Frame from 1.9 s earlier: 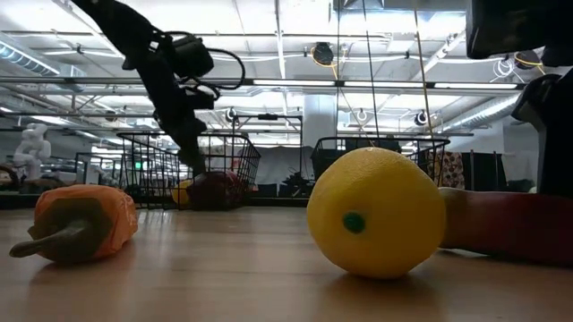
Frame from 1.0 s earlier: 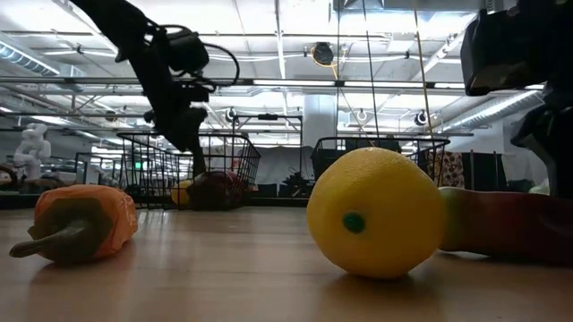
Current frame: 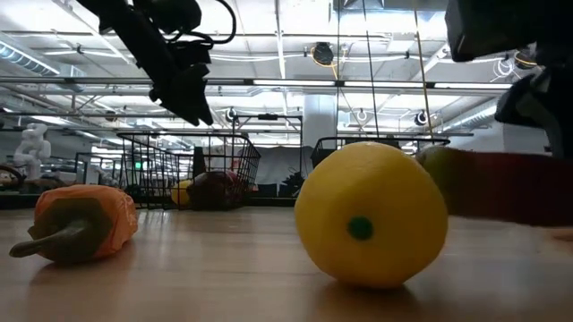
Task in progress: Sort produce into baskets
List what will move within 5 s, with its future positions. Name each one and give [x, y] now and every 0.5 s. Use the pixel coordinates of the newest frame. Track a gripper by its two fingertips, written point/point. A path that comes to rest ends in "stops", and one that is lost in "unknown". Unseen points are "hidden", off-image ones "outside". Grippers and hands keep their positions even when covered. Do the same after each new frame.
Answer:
red chili pepper: [509, 187] [418, 120] [356, 82] [354, 84] hidden hidden hidden hidden hidden hidden hidden
robot's left gripper: [198, 123]/[210, 123] [195, 128]/[206, 128] [191, 127]/[203, 127] [196, 123]/[208, 122] [196, 122]/[208, 121] [200, 120]/[213, 118] [206, 115]/[218, 113] [228, 92]/[238, 84] [226, 92]/[234, 83] stops
robot's right gripper: outside [430, 139]/[422, 137] [359, 74]/[361, 70] [371, 118]/[378, 114] [381, 161]/[391, 157] [372, 146]/[391, 139] [404, 57]/[422, 65] [511, 51]/[499, 63] outside outside outside

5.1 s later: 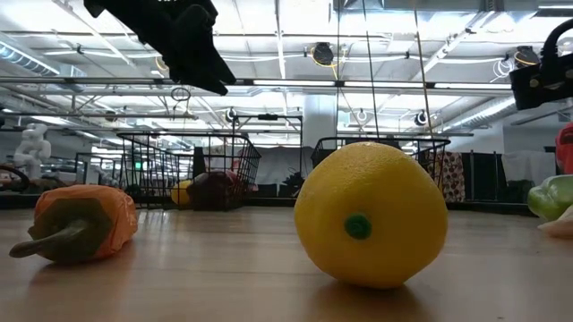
pale pink sweet potato: [562, 225] [560, 222] [548, 179] [445, 101] [375, 62] [365, 89] [365, 123] [363, 142] hidden hidden hidden
robot's left gripper: [226, 92]/[233, 82] [226, 91]/[234, 82] [226, 92]/[233, 82] [226, 92]/[233, 83] [222, 96]/[229, 86] [221, 94]/[226, 82] [213, 99]/[217, 87] [209, 101]/[210, 87] [207, 98]/[207, 84] [156, 74]/[137, 32] [73, 32]/outside
robot's right gripper: outside outside outside [448, 89]/[455, 84] [373, 68]/[383, 57] [379, 92]/[384, 78] [361, 131]/[368, 124] [362, 149]/[373, 142] [343, 124]/[360, 119] [310, 32]/[331, 48] [275, 8]/[285, 57]

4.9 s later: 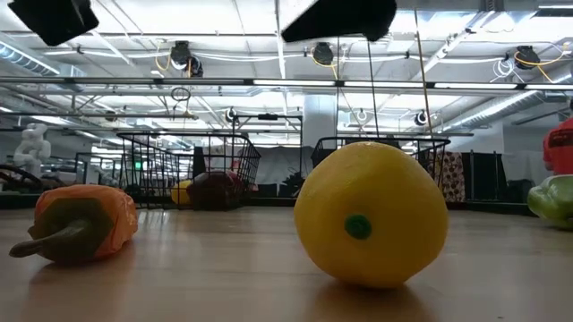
yellow lemon: [371, 215] [371, 215] [371, 215] [371, 215] [365, 214] [331, 201] [275, 145] [240, 67] [226, 45] stops
robot's left gripper: [77, 29]/outside [69, 54]/outside [105, 67]/[50, 18] [121, 51]/outside [125, 42]/outside [128, 40]/outside [141, 38]/outside [169, 37]/[166, 5] [189, 52]/[192, 25] [219, 60]/[230, 28] [224, 57]/[232, 34]
robot's right gripper: outside/[284, 38] outside/[304, 65] [419, 67]/[319, 125] [408, 153]/[299, 166] [399, 266]/[300, 233] [354, 251]/[297, 232] [272, 172]/[254, 173] [235, 89]/[245, 72] [219, 64]/[229, 45] stops

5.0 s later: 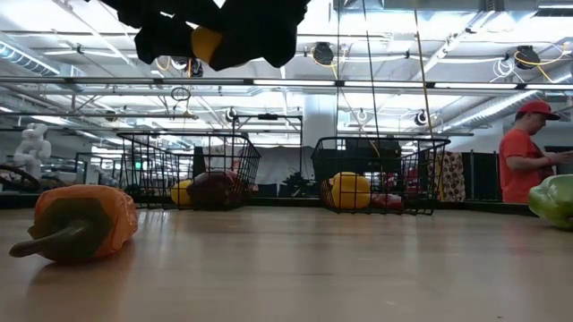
yellow lemon: [223, 42] [223, 42] [224, 40] [221, 31] [207, 79] [189, 123] [172, 167] [161, 194] stops
orange pepper with green stem: [83, 224] [83, 224] [83, 224] [83, 224] [83, 224] [83, 224] [83, 224] [83, 224] [83, 224] [83, 224] [102, 221]
robot's left gripper: [224, 57]/[232, 34] [226, 54]/[231, 34] [227, 53]/[231, 33] [223, 34]/[229, 22] [206, 69]/[217, 75] [180, 124]/[192, 127] [183, 117]/[200, 115] [188, 81]/[164, 58] [139, 135]/[59, 119] [143, 199]/[48, 214] [135, 213]/[61, 230]
robot's right gripper: [217, 62]/[228, 43] [217, 62]/[228, 43] [213, 60]/[236, 34] [247, 54]/[270, 32] [282, 82]/[300, 58] [269, 97]/[289, 79] [290, 108]/[306, 91] [313, 108]/[332, 97] [317, 105]/[328, 94] [315, 103]/[326, 92] [310, 100]/[321, 90]

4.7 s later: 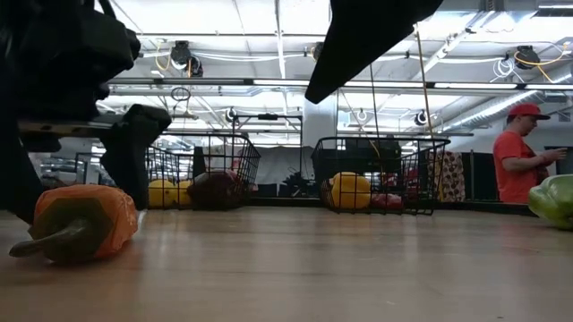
orange pepper with green stem: [83, 224] [115, 219] [144, 214] [165, 185] [201, 99] [231, 22] hidden hidden hidden hidden hidden
robot's left gripper: [143, 208]/[47, 229] [131, 214]/[72, 229] [121, 218]/[91, 224] [119, 213]/[100, 216] [159, 146]/[144, 144] [209, 4]/outside outside outside outside outside outside
robot's right gripper: [311, 101]/[322, 91] [310, 100]/[321, 90] [310, 100]/[321, 90] [307, 98]/[319, 89] [285, 40]/[310, 52] outside outside outside outside outside outside

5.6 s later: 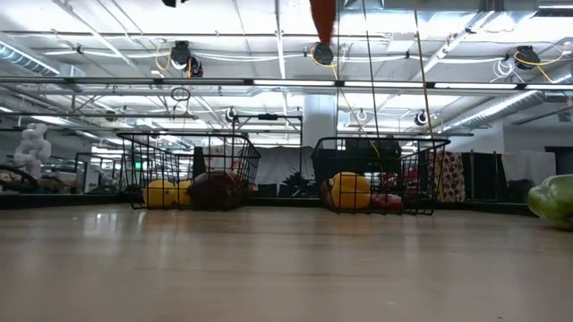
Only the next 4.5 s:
orange pepper with green stem: [322, 11] [351, 76] [381, 141] [387, 203] stops
robot's right gripper: outside [342, 97]/[355, 95] [363, 134]/[377, 133] [357, 169]/[376, 167] [352, 95]/[373, 99] [446, 85]/[457, 99] outside/[566, 106] outside outside outside

